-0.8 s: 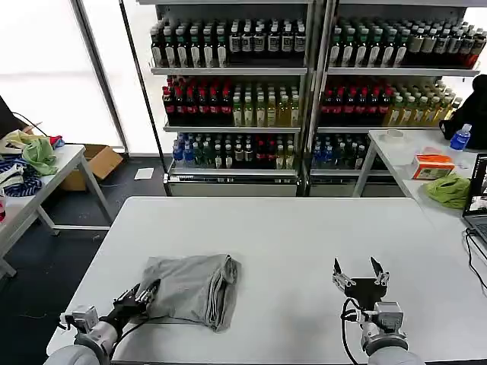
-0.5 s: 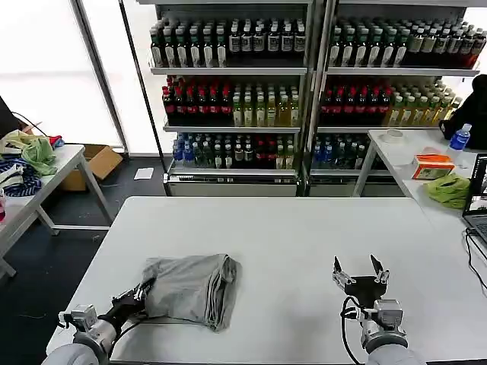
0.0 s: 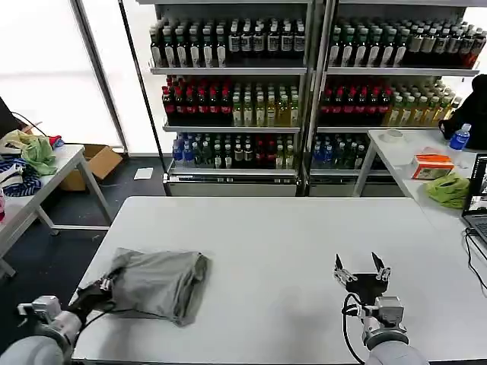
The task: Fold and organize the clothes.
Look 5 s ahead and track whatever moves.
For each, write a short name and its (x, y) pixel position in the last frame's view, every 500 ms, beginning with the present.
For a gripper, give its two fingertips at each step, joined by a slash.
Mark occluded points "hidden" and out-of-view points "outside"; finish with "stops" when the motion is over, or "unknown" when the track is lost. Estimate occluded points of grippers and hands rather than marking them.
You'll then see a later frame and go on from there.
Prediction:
folded gray polo shirt: (158, 284) (97, 267) (107, 263) (170, 268) (207, 276) (223, 281) (223, 281) (223, 281) (223, 280) (240, 276) (268, 268)
robot's left gripper: (126, 271)/(126, 271) (54, 242)/(54, 242) (86, 236)/(86, 236) (206, 252)/(206, 252) (234, 256)/(258, 266) (251, 252)/(275, 261) (205, 242)/(230, 247) (169, 237)/(194, 240) (162, 239)/(188, 240) (159, 236)/(185, 237) (160, 234)/(186, 235)
robot's right gripper: (337, 253)/(368, 251) (337, 252)/(368, 251) (342, 257)/(373, 256) (339, 265)/(370, 264) (336, 268)/(366, 268) (327, 269)/(356, 269) (290, 262)/(316, 265) (262, 269)/(285, 272) (261, 278)/(261, 278) (272, 276)/(272, 276) (295, 260)/(312, 260)

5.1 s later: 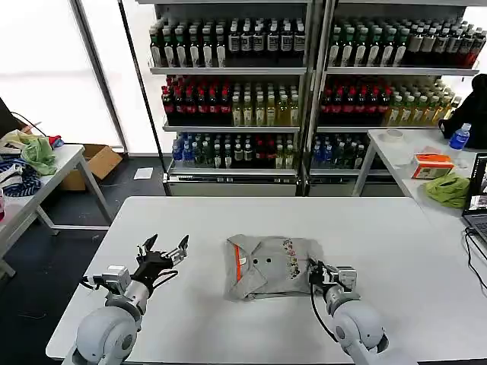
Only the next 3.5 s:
robot's left gripper: (161, 235)/(187, 236) (167, 239)/(193, 239) (168, 244)/(193, 245) (169, 248)/(195, 249) (167, 248)/(193, 249) (156, 236)/(183, 235) (137, 231)/(165, 231) (128, 232)/(156, 231)
robot's right gripper: (298, 261)/(322, 259) (308, 252)/(333, 249) (294, 261)/(320, 256) (291, 275)/(316, 274) (297, 278)/(322, 280) (338, 233)/(368, 233) (379, 226)/(413, 228) (383, 228)/(418, 229)

